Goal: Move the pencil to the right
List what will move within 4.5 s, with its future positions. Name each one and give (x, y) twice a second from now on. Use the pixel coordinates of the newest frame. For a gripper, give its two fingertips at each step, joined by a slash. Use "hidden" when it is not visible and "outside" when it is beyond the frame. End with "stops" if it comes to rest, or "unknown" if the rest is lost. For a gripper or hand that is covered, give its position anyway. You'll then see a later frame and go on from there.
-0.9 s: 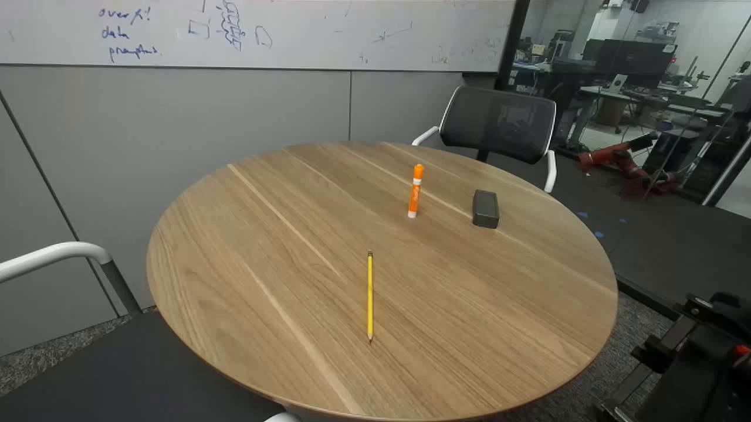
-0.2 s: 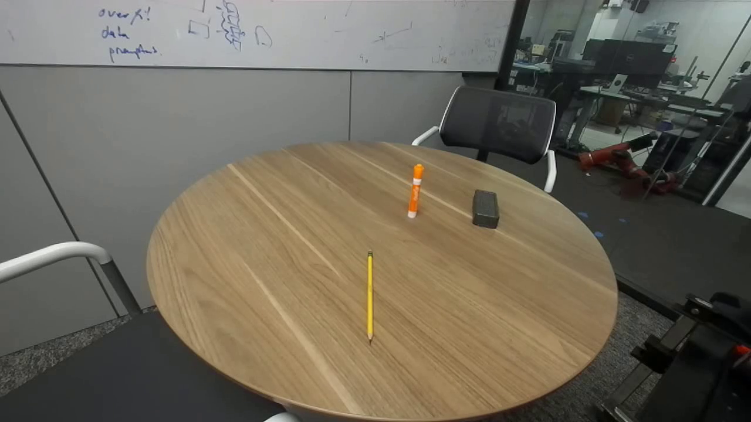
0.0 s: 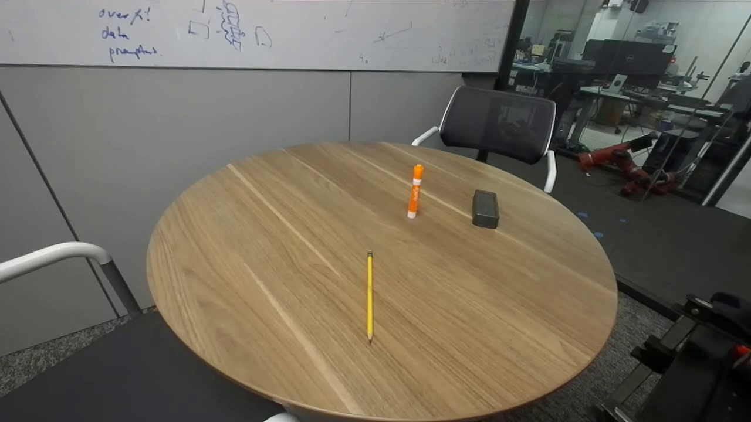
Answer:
yellow pencil: (370, 297) (370, 297) (370, 297) (370, 297) (370, 297) (370, 297) (370, 297) (370, 295) (382, 278) (393, 261)
gripper: outside outside (477, 119)/(391, 111) (403, 208)/(331, 200) (425, 248)/(365, 243) (414, 281)/(355, 277) (401, 291)/(343, 288) (375, 295)/(349, 292) (363, 290)/(357, 290) (405, 257)/(399, 257)

